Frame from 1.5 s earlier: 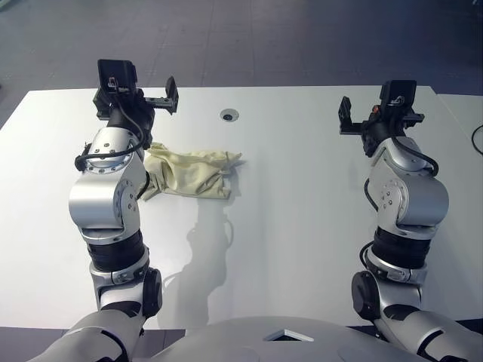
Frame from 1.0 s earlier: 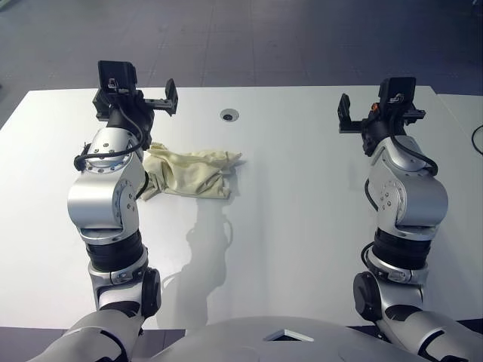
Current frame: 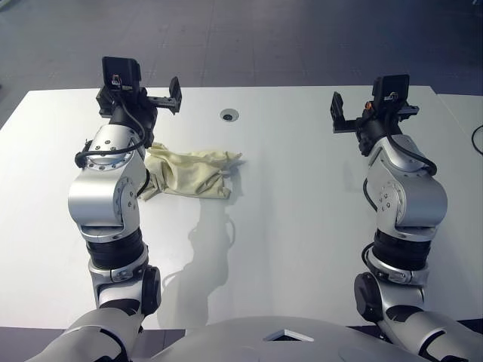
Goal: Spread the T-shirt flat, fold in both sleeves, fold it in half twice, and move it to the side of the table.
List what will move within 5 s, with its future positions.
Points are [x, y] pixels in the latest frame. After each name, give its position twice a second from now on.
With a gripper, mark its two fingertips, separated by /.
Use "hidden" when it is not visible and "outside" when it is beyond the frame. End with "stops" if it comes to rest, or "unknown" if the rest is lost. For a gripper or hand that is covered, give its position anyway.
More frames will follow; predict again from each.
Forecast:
pale yellow T-shirt: [181, 172] [181, 172] [181, 172] [202, 191] [222, 211] [235, 222] [235, 222] [236, 222] [251, 220] stops
left gripper: [176, 77]/[109, 78] [191, 122]/[138, 119] [207, 167]/[166, 159] [217, 153]/[180, 151] [228, 139]/[194, 143] [232, 125]/[199, 132] [231, 126]/[199, 131] [220, 125]/[189, 130] [223, 148]/[193, 116] [226, 184]/[244, 146] [234, 185]/[244, 164]
right gripper: [336, 92]/[399, 90] [334, 92]/[397, 90] [331, 93]/[395, 90] [301, 146]/[349, 132] [270, 200]/[304, 174] [250, 233]/[270, 207] [252, 225]/[263, 211] [266, 219]/[270, 215] [295, 216]/[299, 211] [291, 213]/[295, 208] [289, 212]/[293, 207]

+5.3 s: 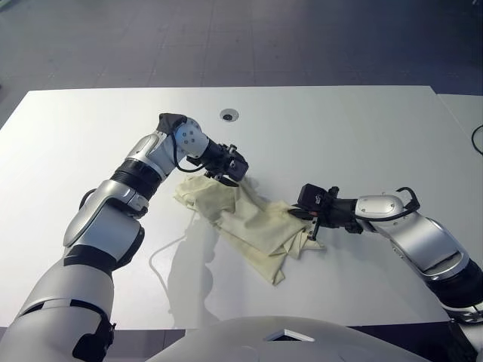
pale yellow T-shirt: [251, 220] [250, 193] [250, 166] [250, 134] [255, 84] [259, 59] [258, 74] [258, 107] [266, 155] [260, 186] [256, 211]
left gripper: [239, 186]/[244, 175] [227, 156]/[232, 148] [216, 126]/[219, 121] [205, 86]/[206, 83] outside outside [201, 29]/[201, 25] [202, 70]/[202, 66] [211, 134]/[210, 130] [211, 222]/[211, 218] [203, 253]/[205, 239]
right gripper: [288, 211]/[292, 207] [290, 170]/[293, 166] [293, 130]/[295, 126] [298, 84]/[300, 80] outside outside [305, 22]/[307, 19] [304, 74]/[307, 70] [310, 134]/[315, 124] [301, 227]/[303, 217] [311, 253]/[310, 236]

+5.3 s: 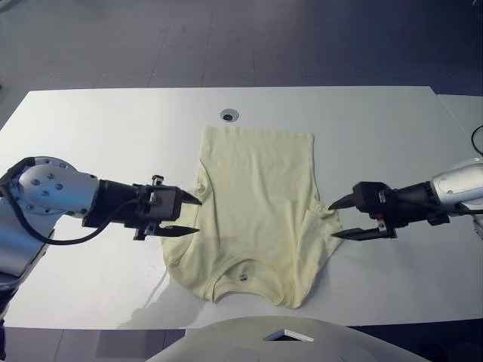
pale yellow T-shirt: [254, 221] [254, 221] [269, 225] [278, 230] [283, 233] [276, 233] [270, 234] [266, 233] stops
left gripper: [200, 230]/[202, 204] [211, 220]/[200, 184] [211, 226]/[198, 186] [207, 228]/[194, 193] [202, 230]/[188, 198] [192, 232]/[176, 200] [181, 235]/[163, 202] [175, 237]/[156, 208] [176, 239]/[154, 222] [174, 241]/[154, 233] [166, 241]/[157, 236]
right gripper: [331, 235]/[328, 208] [321, 235]/[330, 197] [357, 241]/[358, 199] [353, 228]/[362, 188] [353, 223]/[367, 182] [368, 242]/[378, 200] [383, 261]/[388, 218] [386, 261]/[395, 220] [373, 234]/[395, 199] [365, 214]/[396, 182] [364, 209]/[395, 175]

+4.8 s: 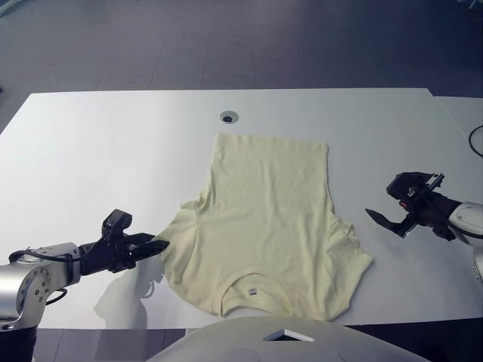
pale yellow T-shirt: [266, 232] [266, 232] [266, 230] [251, 225] [239, 220] [242, 221] [244, 221] [244, 221] [244, 221] [244, 221] [262, 216]
left gripper: [170, 243]/[156, 236] [162, 239]/[159, 237] [165, 223]/[163, 221] [150, 205]/[149, 203] [147, 193]/[145, 191] [186, 205]/[184, 203] [214, 186]/[207, 182] [202, 154]/[184, 148] [193, 148]/[164, 141] stops
right gripper: [365, 209]/[396, 176] [363, 208]/[393, 174] [361, 204]/[392, 170] [358, 206]/[389, 174] [356, 208]/[387, 177] [355, 208]/[386, 177] [337, 220]/[367, 199] [313, 259]/[338, 244] [303, 279]/[322, 266] [308, 280]/[319, 273] [345, 249]/[351, 245]

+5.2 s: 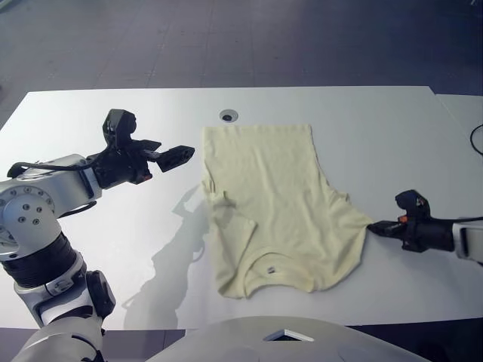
pale yellow T-shirt: [275, 212] [273, 211] [268, 210] [267, 210] [267, 210] [267, 213] [267, 213] [264, 215] [262, 218] [259, 220] [265, 225]
left gripper: [195, 149]/[162, 143] [202, 154]/[168, 147] [210, 152]/[177, 148] [214, 177]/[180, 161] [199, 247]/[183, 205] [220, 266]/[221, 228] [227, 273]/[231, 244] [225, 275]/[228, 254] [221, 276]/[223, 263] [217, 277]/[218, 272] [215, 273]/[214, 268]
right gripper: [368, 227]/[371, 224] [346, 209]/[351, 204] [306, 210]/[311, 204] [301, 179]/[312, 168] [348, 237]/[356, 198] [334, 262]/[331, 221] [323, 262]/[315, 225] [319, 265]/[312, 237] [316, 268]/[312, 251] [314, 272]/[311, 265] [325, 273]/[324, 266]

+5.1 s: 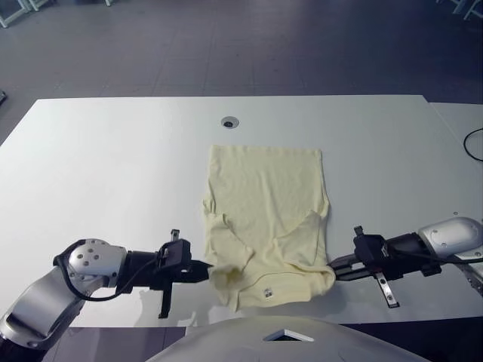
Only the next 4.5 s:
pale yellow T-shirt: [267, 225] [267, 195] [263, 182] [263, 173] [263, 171] [263, 171] [266, 167] [266, 167] [266, 169] [254, 188]
left gripper: [214, 272]/[214, 266] [216, 212]/[214, 205] [220, 156]/[219, 151] [227, 133]/[226, 127] [232, 130]/[229, 127] [230, 140]/[228, 137] [222, 129]/[214, 127] [231, 130]/[205, 118] [230, 168]/[212, 136] [213, 165]/[210, 128]
right gripper: [328, 274]/[327, 265] [321, 213]/[321, 201] [300, 170]/[303, 161] [292, 150]/[296, 143] [291, 149]/[297, 145] [297, 155]/[302, 151] [307, 145]/[314, 142] [290, 134]/[311, 118] [295, 151]/[310, 120] [283, 194]/[279, 157]

